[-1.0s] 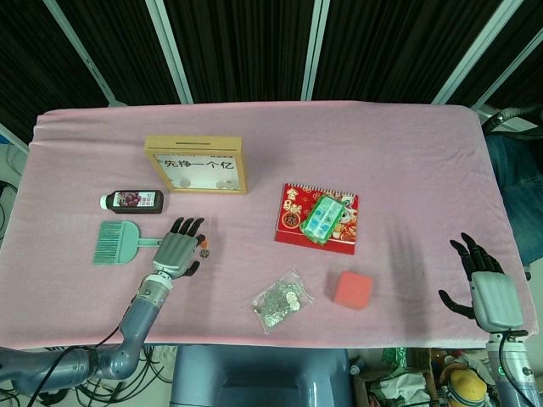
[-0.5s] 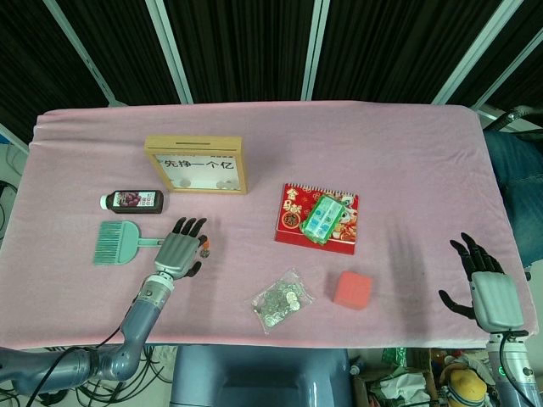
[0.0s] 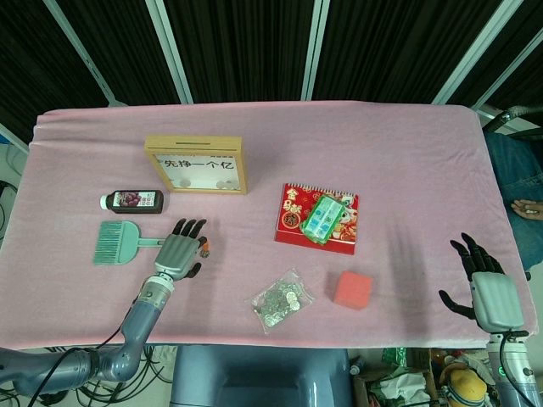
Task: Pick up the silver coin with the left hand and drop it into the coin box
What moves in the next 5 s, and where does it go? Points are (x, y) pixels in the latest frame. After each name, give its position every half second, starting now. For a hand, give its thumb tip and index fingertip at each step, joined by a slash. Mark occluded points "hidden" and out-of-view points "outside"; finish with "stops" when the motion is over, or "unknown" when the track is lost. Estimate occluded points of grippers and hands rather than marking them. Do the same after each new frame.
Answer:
left robot hand: (199, 265)/(205, 248) (200, 265)/(206, 249) (199, 264)/(206, 249) (199, 263)/(206, 250) (199, 262)/(206, 251) (199, 260)/(205, 252) (200, 258)/(204, 253) (201, 257)/(204, 253) (202, 255)/(206, 251) stops
human hand: (515, 201)/(512, 205) (507, 194)/(502, 197) (507, 189)/(500, 191) (507, 188)/(501, 190) (509, 187)/(503, 191) (510, 188)/(503, 192) (510, 188)/(504, 191) (510, 190)/(504, 194) stops

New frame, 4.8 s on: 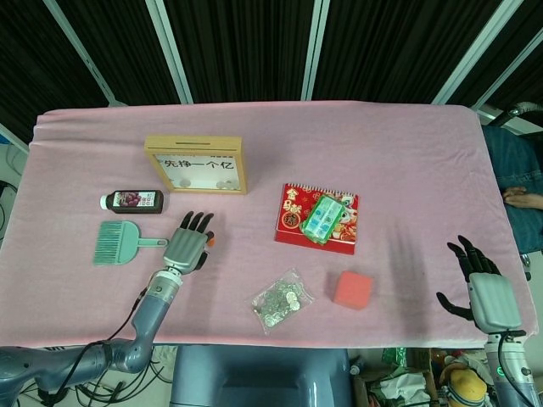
silver coin: (206, 248) (206, 250) (205, 251) (204, 250) (204, 248) (185, 230) (170, 177) (165, 130) (181, 135) (189, 141) hidden
left robot hand: (205, 253)/(211, 245) (205, 253)/(209, 249) (204, 253)/(207, 250) (203, 252)/(206, 249) (203, 249)/(205, 247) (182, 231)/(185, 228) (166, 177)/(169, 174) (161, 130)/(165, 127) (178, 135)/(181, 132) (186, 140)/(189, 138) (188, 143)/(191, 141)
right robot hand: (438, 293)/(448, 242) (438, 293)/(448, 242) (439, 293)/(449, 242) (439, 293)/(450, 242) (439, 293)/(450, 242) (440, 292)/(451, 242) (441, 292)/(454, 242) (442, 292)/(456, 242) stops

